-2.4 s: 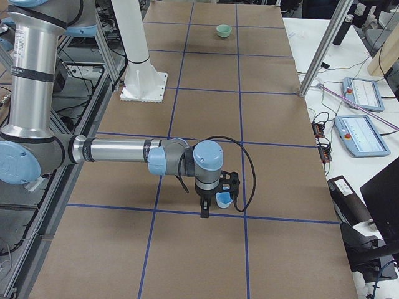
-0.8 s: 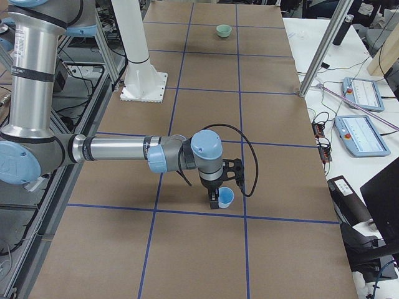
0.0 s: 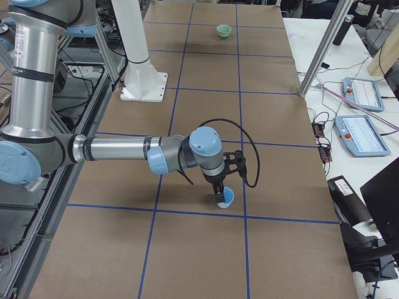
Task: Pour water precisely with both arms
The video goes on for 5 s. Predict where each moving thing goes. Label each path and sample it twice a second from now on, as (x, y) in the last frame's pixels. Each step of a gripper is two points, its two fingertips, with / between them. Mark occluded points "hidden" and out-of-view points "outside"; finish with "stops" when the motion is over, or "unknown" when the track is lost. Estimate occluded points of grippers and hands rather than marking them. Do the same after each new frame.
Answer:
pale green bowl: (224, 31) (224, 31) (224, 31) (225, 31) (229, 32) (231, 38) (229, 57) (226, 76) (225, 87) stops
robot's left gripper: (232, 5)/(228, 9) (229, 18)/(227, 22) (228, 25)/(226, 29) (226, 30)/(225, 31) (228, 31)/(228, 31) (234, 35)/(234, 36) (233, 59)/(233, 59) (228, 77)/(228, 77) (227, 84)/(227, 84) (231, 77)/(230, 81) (232, 48)/(228, 54)
robot's right gripper: (218, 177)/(222, 199) (217, 178)/(221, 200) (217, 179)/(220, 200) (216, 179)/(220, 200) (216, 180)/(220, 201) (216, 180)/(219, 202) (215, 182)/(218, 203) (215, 182)/(218, 204) (215, 183)/(218, 204) (216, 180)/(219, 202) (221, 166)/(221, 187)

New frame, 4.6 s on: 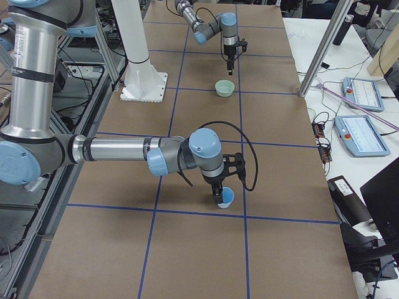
robot's left gripper: (232, 72)/(231, 77) (233, 40)/(228, 46) (239, 9)/(233, 15) (237, 3)/(232, 7) stops
robot's right gripper: (218, 178)/(220, 199) (222, 161)/(221, 182) (223, 147)/(218, 165) (216, 158)/(209, 174) (210, 170)/(201, 185) (214, 180)/(203, 194) (221, 185)/(211, 199) (226, 189)/(215, 203) (227, 194)/(217, 208) (229, 198)/(218, 211) (231, 201)/(222, 212)

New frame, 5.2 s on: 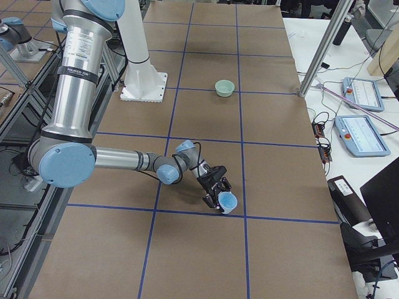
light blue cup: (227, 202) (237, 186) (246, 170) (250, 148) (246, 121) (238, 105) (228, 92) (222, 84) (220, 80) (219, 77) (218, 74)
robot's left gripper: (234, 2)/(229, 6) outside/(230, 2) outside outside outside outside stops
robot's right gripper: (232, 202)/(224, 212) (243, 195)/(236, 206) (253, 174)/(247, 185) (252, 142)/(249, 153) (244, 114)/(248, 122) (230, 97)/(238, 104) (222, 86)/(231, 91) (219, 81)/(227, 87) (216, 81)/(223, 86) (216, 79)/(222, 84) (216, 75)/(223, 79)

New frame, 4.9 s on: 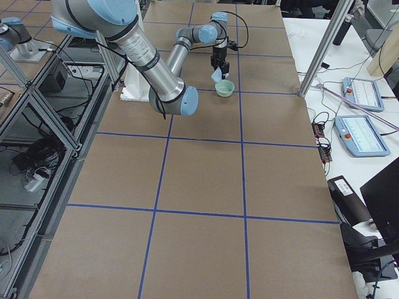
light blue cup: (218, 75) (219, 72) (219, 72) (221, 72) (222, 73) (223, 73) (231, 81) (237, 100) (239, 126) (236, 151) (233, 167)
robot's right gripper: (216, 76)/(223, 80) (217, 73)/(224, 77) (217, 73)/(223, 77) (217, 73)/(224, 77) (217, 76)/(224, 80) (219, 71)/(225, 77) (229, 77)/(234, 85) (241, 97)/(243, 106) (241, 122)/(240, 133) (237, 152)/(236, 163) (235, 173)/(233, 184)

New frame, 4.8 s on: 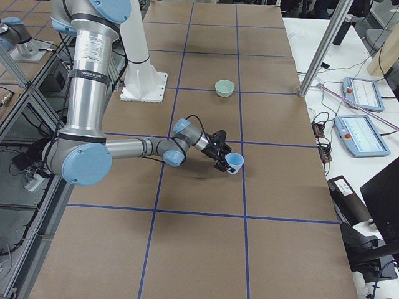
light blue cup: (234, 163) (232, 172) (231, 175) (231, 175) (231, 175) hidden hidden hidden (231, 175) stops
robot's left gripper: outside outside outside outside outside outside outside (236, 8)/(236, 12) (237, 27)/(236, 32) (231, 51)/(230, 57) (227, 71)/(227, 78)
robot's right gripper: (236, 167)/(234, 177) (235, 174)/(233, 185) (235, 169)/(232, 184) (240, 168)/(237, 183) (253, 166)/(250, 183) (259, 171)/(258, 190) (253, 190)/(256, 211) (242, 205)/(249, 228) (233, 208)/(241, 232) (231, 209)/(239, 233) (231, 210)/(238, 234)

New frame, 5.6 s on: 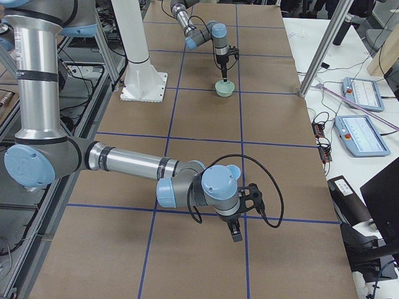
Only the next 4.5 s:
pale green bowl: (224, 88) (224, 87) (223, 86) (225, 80) (228, 65) (227, 48) (226, 43) (224, 37) stops
robot's left gripper: (225, 76)/(225, 83) (221, 82)/(221, 86) (220, 84)/(220, 85) (226, 77)/(226, 77) (229, 63)/(229, 63) (230, 43)/(230, 44) (228, 33)/(228, 33) (227, 32)/(227, 32) (227, 32)/(226, 34) (234, 17)/(230, 23)

